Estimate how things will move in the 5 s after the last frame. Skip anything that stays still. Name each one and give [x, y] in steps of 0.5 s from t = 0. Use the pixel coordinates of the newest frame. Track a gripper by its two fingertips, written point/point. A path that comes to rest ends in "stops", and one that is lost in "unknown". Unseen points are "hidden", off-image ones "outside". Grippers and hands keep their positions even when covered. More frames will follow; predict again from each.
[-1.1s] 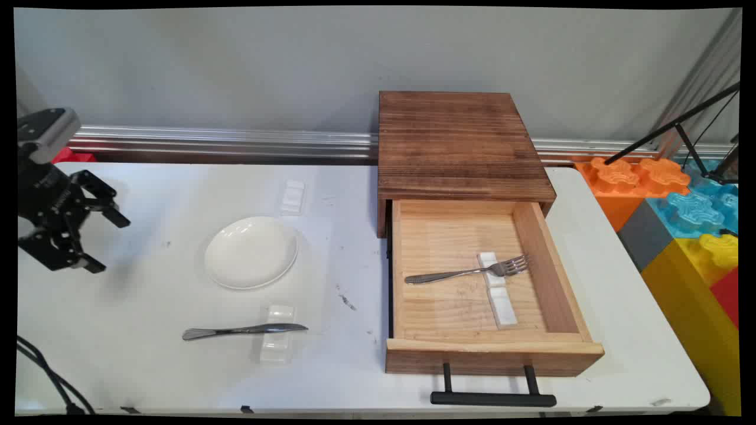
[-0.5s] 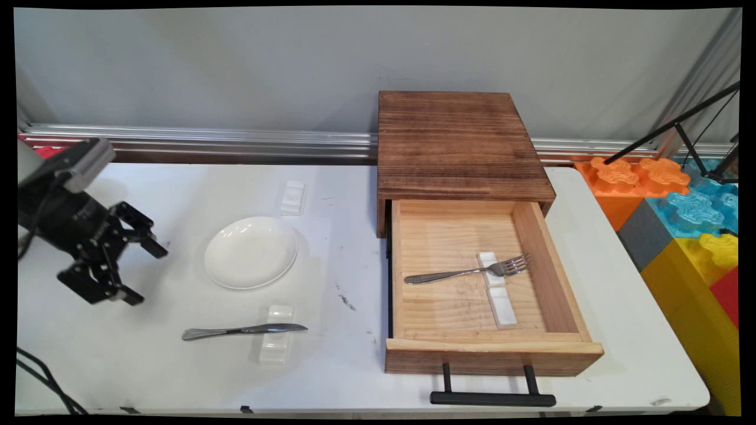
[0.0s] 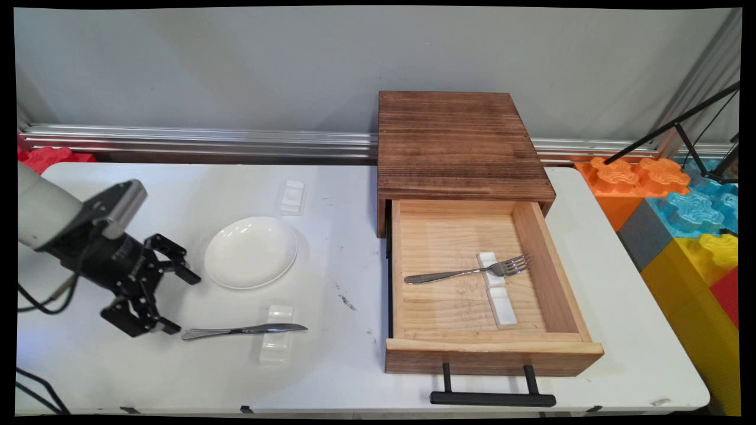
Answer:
silver table knife: [244, 331] [244, 331] [244, 331] [244, 331] [244, 328] [246, 328] [249, 319] [258, 301] [271, 280] [306, 265] [348, 259]
black robot gripper: [198, 281]/[178, 329] [219, 289]/[201, 337] [239, 297]/[225, 345] [251, 307]/[241, 345] [252, 323]/[249, 332] [253, 323]/[250, 331] [256, 315]/[254, 323] [264, 297]/[262, 306] [276, 277]/[274, 287] [308, 261]/[307, 272] [349, 256]/[349, 267]

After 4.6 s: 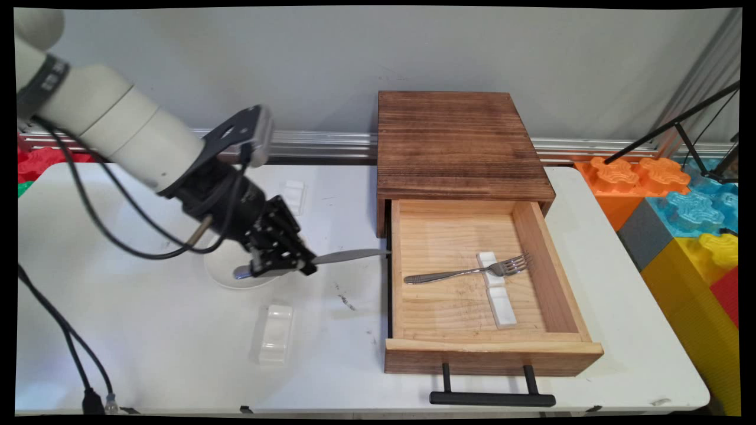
silver table knife: [313, 262] [356, 259] [400, 256] [438, 259] [464, 267] [481, 277] [485, 286] [484, 294] [481, 300] [477, 306] [474, 312]
black robot gripper: [315, 259]/[314, 269] [358, 256]/[358, 267] [400, 253]/[401, 264] [437, 256]/[439, 267] [461, 264]/[464, 275] [477, 275]/[481, 285] [482, 285]/[484, 295] [480, 292]/[482, 304] [478, 298]/[480, 310] [475, 304]/[478, 314] [473, 310]/[475, 319]

